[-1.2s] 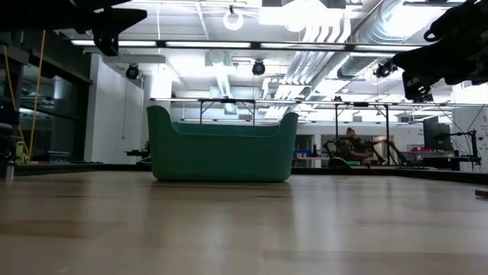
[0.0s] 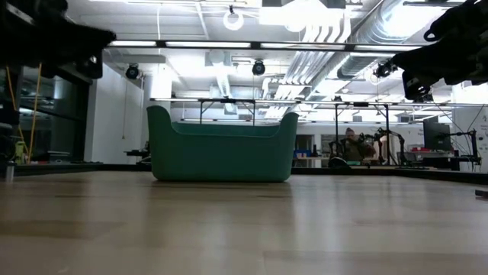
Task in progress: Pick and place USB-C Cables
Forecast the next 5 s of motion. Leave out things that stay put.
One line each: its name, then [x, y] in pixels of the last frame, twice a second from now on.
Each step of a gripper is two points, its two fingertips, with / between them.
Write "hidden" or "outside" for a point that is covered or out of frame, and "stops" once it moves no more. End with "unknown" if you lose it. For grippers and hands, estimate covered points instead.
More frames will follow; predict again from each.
robot's left gripper: [115, 35]/[115, 35] [122, 57]/[122, 57] stops

